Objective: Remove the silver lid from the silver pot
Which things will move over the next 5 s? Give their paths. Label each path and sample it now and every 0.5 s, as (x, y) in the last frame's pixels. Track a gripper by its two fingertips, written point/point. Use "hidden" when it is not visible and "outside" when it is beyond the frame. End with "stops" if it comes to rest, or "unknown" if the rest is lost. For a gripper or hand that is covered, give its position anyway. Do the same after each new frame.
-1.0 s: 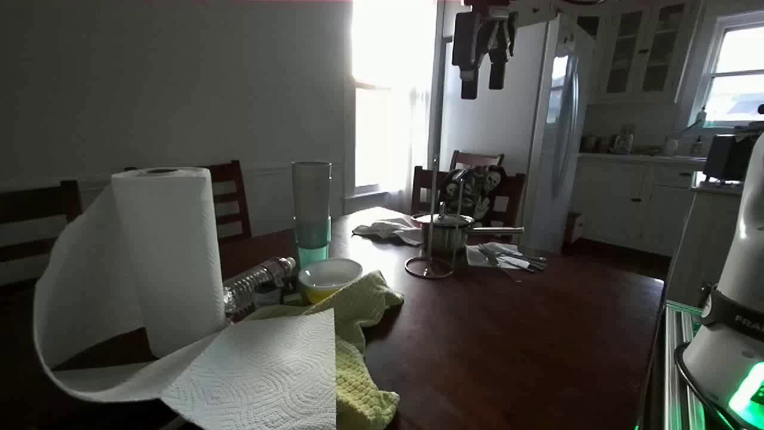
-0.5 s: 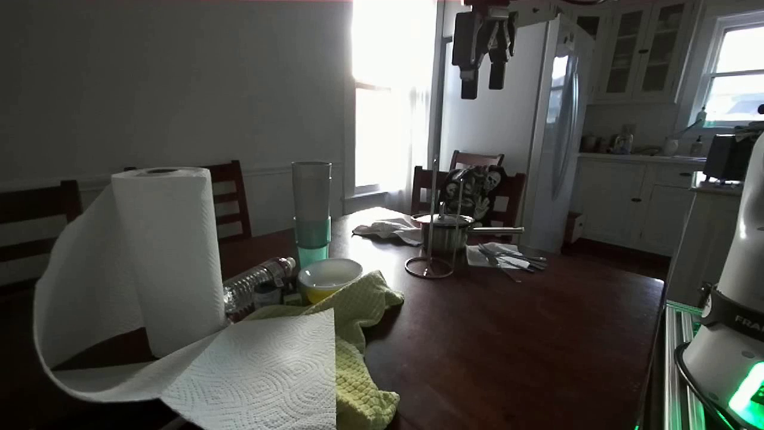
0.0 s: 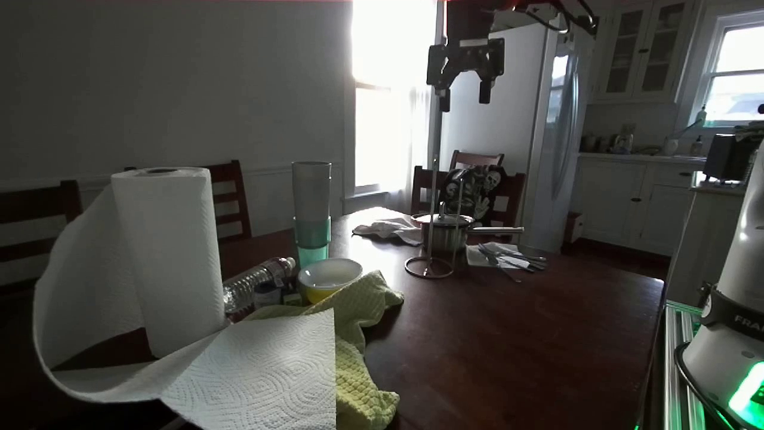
gripper: (483, 103)/(446, 111) (477, 131)/(440, 136) (468, 154)/(435, 156) (464, 159)/(431, 161) (461, 164)/(429, 165) (456, 178)/(426, 180) (460, 188)/(431, 191) (460, 196)/(432, 198) (459, 201)/(430, 202) (453, 206)/(437, 206) (447, 210)/(443, 210)

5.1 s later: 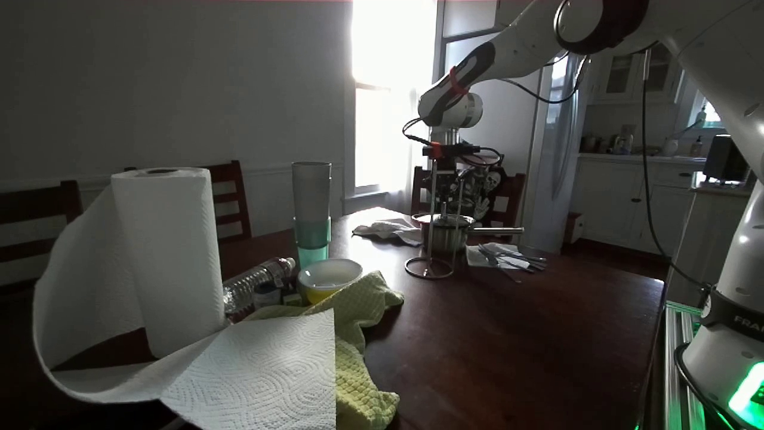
silver pot lid: (443, 217) (422, 200) (391, 195) (372, 210) (360, 228) (366, 236) (374, 245) (378, 249) stops
gripper: (447, 210)/(442, 210) (427, 189)/(423, 189) (396, 184)/(391, 184) (371, 204)/(366, 204) (363, 219)/(358, 219) (370, 227)/(366, 227) (377, 235)/(373, 235) (380, 239)/(376, 240) (386, 241)/(377, 242) (392, 236)/(368, 239) (387, 209)/(357, 211)

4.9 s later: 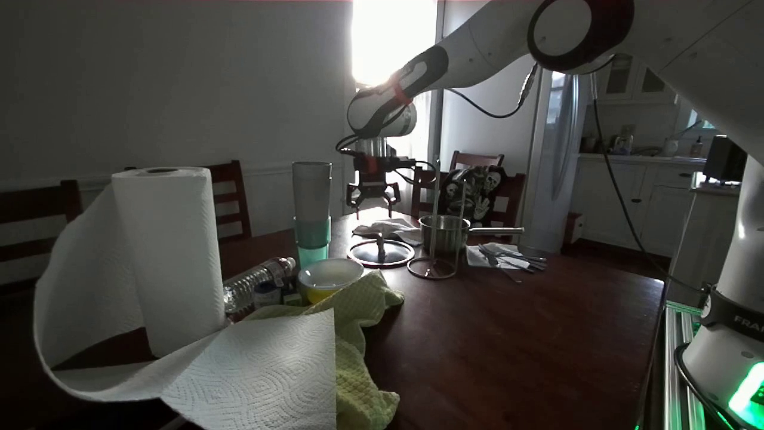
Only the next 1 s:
gripper: (389, 218)/(360, 221) (384, 183)/(353, 184) (414, 140)/(383, 144)

